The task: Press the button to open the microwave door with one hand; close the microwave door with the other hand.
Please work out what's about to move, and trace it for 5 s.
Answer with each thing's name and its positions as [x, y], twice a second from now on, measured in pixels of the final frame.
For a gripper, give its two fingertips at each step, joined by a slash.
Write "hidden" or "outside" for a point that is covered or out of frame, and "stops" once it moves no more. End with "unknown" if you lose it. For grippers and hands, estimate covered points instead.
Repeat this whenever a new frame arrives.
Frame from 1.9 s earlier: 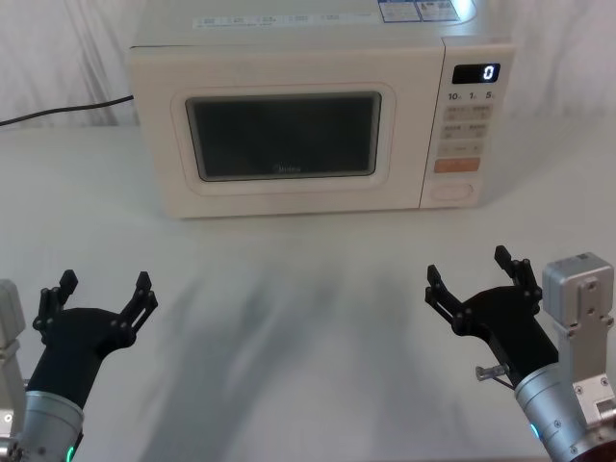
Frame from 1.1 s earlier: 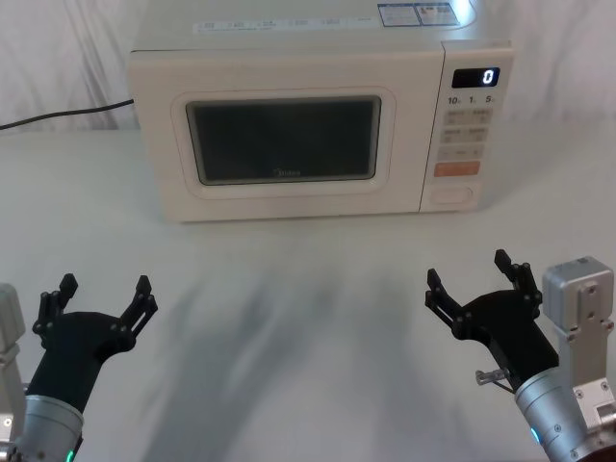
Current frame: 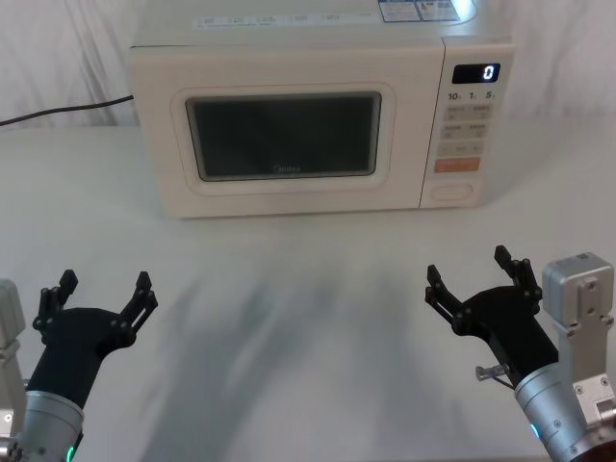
right gripper: [432, 268]/[500, 248] [432, 268]/[500, 248] [432, 268]/[500, 248] [436, 266]/[496, 249] [445, 265]/[487, 253] [459, 265]/[476, 260] [463, 259]/[471, 257] [462, 246]/[469, 244] [461, 228]/[468, 227] [460, 212]/[466, 211] [456, 203]/[463, 203]

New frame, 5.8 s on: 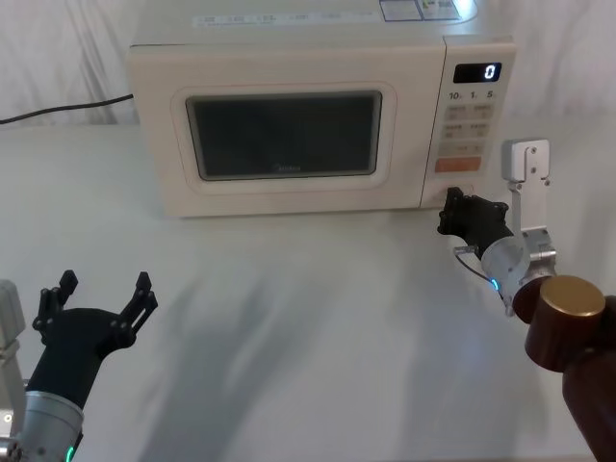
white microwave door: [289, 135] [289, 135] [289, 135] [289, 135] [290, 135] [281, 157] [247, 202] [223, 219] stops
right gripper: [450, 190]/[457, 189] [453, 189]/[460, 188] [454, 189]/[461, 188] [455, 189]/[462, 188] [454, 187]/[461, 187] [452, 185]/[459, 184] [456, 185]/[463, 184] [463, 191]/[470, 190] [470, 205]/[477, 204] [478, 219]/[485, 218] [482, 224]/[490, 223]

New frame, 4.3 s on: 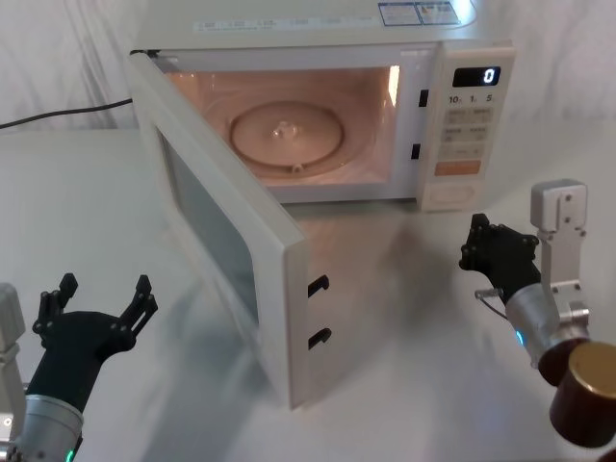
left gripper: [70, 276]/[143, 278] [70, 275]/[143, 277] [70, 273]/[143, 274] [70, 272]/[143, 274] [70, 272]/[143, 274] [70, 273]/[143, 274] [70, 273]/[143, 275] [70, 273]/[143, 275] [81, 276]/[132, 277] [94, 278]/[117, 278] [107, 269]/[116, 269]
right gripper: [475, 216]/[482, 215] [481, 223]/[489, 222] [484, 224]/[492, 223] [493, 227]/[500, 227] [495, 227]/[502, 227] [491, 227]/[507, 227] [480, 228]/[517, 226] [468, 228]/[527, 224] stops

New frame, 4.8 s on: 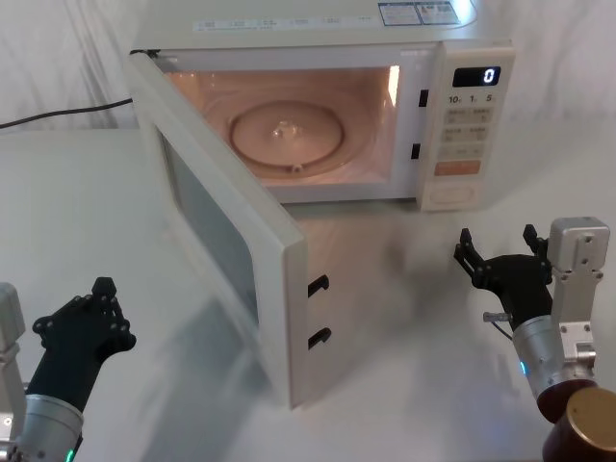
white microwave door: [219, 221] [219, 221] [219, 221] [219, 221] [219, 221] [249, 201] [275, 180] [287, 160] [290, 148] [290, 140] [291, 136]
left gripper: [100, 280]/[109, 280] [117, 253]/[126, 253] [133, 223]/[141, 224] [145, 176]/[154, 177] [172, 147]/[181, 149] [210, 135]/[219, 137] [247, 123]/[255, 125] [276, 108]/[283, 110] [292, 90]/[299, 92] [305, 81]/[313, 83] [311, 77]/[319, 79]

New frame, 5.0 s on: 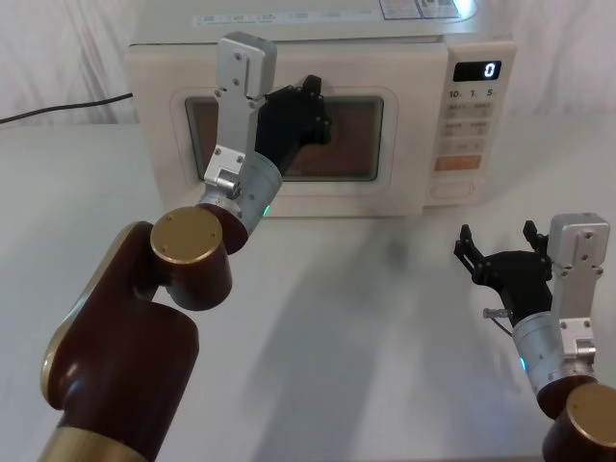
left gripper: [311, 77]/[319, 79] [314, 75]/[321, 77] [317, 72]/[324, 74] [311, 83]/[319, 85] [305, 93]/[313, 95] [277, 124]/[284, 126] [234, 166]/[241, 167] [193, 203]/[201, 204] [167, 228]/[174, 229] [164, 230]/[171, 230] [161, 231]/[168, 231]

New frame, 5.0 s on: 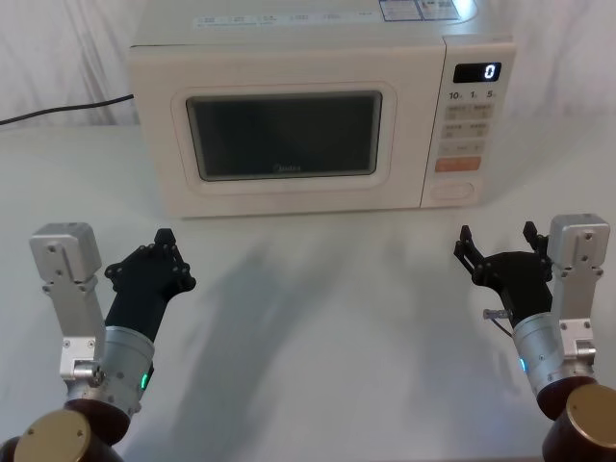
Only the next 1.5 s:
left gripper: [161, 231]/[168, 231] [161, 233]/[170, 233] [150, 231]/[185, 230] [137, 231]/[198, 230]

